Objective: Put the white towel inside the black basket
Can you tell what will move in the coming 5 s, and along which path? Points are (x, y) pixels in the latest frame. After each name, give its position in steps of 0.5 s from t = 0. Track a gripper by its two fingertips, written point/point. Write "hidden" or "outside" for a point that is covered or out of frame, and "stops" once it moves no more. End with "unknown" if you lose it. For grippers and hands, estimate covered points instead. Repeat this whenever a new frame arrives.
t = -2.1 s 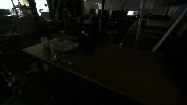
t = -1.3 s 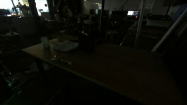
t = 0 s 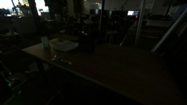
white towel: (66, 46) (66, 46) (66, 46) (66, 46) (66, 46) (65, 46) (67, 43) (76, 32) (88, 26) (88, 31) (87, 35)
gripper: (65, 12)/(54, 12) (68, 27)/(58, 27) (71, 38)/(62, 38) (75, 43)/(67, 44) (75, 47)/(69, 47) (72, 46)/(70, 46) (69, 39)/(68, 39) (76, 27)/(74, 27) (92, 20)/(91, 20) (90, 26)/(88, 26) (89, 32)/(88, 32)

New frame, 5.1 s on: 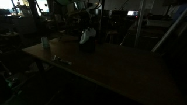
white towel: (87, 35) (87, 37) (86, 38) (86, 39) (85, 40) (85, 40) (85, 39) stops
gripper: (90, 33)/(88, 33) (88, 36)/(87, 36) (87, 36)/(86, 37) (89, 40)/(87, 40) (87, 44)/(85, 43) (86, 44)/(85, 44) (90, 36)/(86, 36) (93, 28)/(84, 28) (91, 33)/(83, 33) (90, 36)/(81, 36) (88, 37)/(80, 36)

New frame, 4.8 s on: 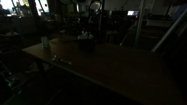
gripper: (89, 37)/(80, 36) (86, 38)/(78, 37) (83, 40)/(77, 39) (80, 40)/(80, 40) (83, 33)/(82, 33) (83, 32)/(83, 32) (86, 32)/(86, 32) (88, 37)/(87, 37) (87, 44)/(87, 44) (86, 47)/(86, 47) (89, 41)/(85, 41)

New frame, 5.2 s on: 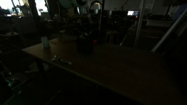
gripper: (90, 36)/(85, 36) (87, 32)/(81, 32) (86, 32)/(80, 32) (87, 34)/(81, 34) (86, 36)/(84, 36) (85, 35)/(85, 35) (85, 36)/(85, 36) (85, 36)/(85, 36) (85, 36)/(84, 36) (84, 37)/(84, 37) (83, 37)/(83, 37)

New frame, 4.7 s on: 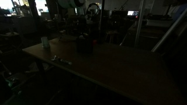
gripper: (84, 37)/(84, 37) (83, 37)/(83, 37) (84, 37)/(81, 37) (84, 38)/(80, 38) (82, 40)/(81, 40) (82, 40)/(82, 40) (82, 41)/(82, 41) (82, 45)/(82, 45) (81, 46)/(81, 46) (85, 41)/(82, 40) (87, 31)/(79, 30)

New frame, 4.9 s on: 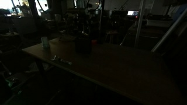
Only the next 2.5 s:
gripper: (87, 32)/(80, 31) (84, 27)/(75, 26) stops

